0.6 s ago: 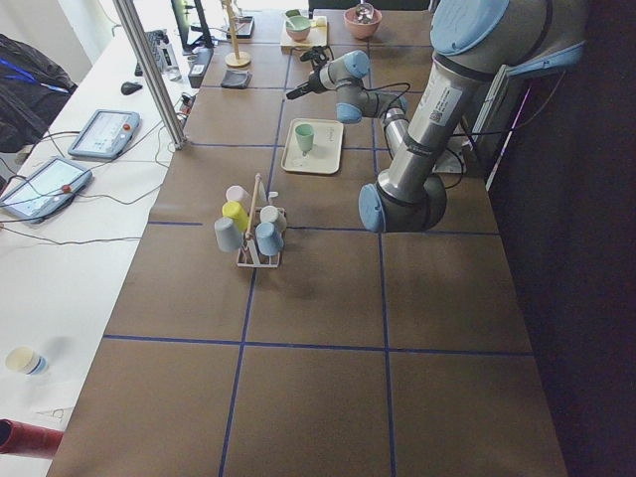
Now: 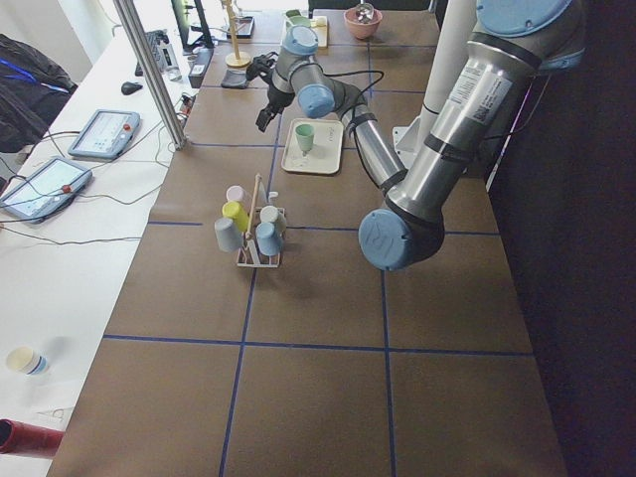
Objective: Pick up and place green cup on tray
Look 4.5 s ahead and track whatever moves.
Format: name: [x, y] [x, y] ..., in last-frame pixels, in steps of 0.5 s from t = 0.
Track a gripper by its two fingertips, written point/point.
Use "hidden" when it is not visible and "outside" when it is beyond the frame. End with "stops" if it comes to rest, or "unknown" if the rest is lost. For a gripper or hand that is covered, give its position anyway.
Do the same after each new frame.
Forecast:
robot's left gripper: [261, 135]/[277, 118] [251, 209]/[266, 184] [253, 275]/[261, 244] [264, 338]/[273, 303] [272, 361]/[279, 323] [277, 358]/[282, 320] stops
robot's right gripper: [311, 20]/[310, 12] [310, 18]/[310, 11] [309, 14]/[310, 7] [308, 12]/[309, 5] [309, 11]/[309, 5] [309, 11]/[310, 5] [310, 7]/[311, 2] stops

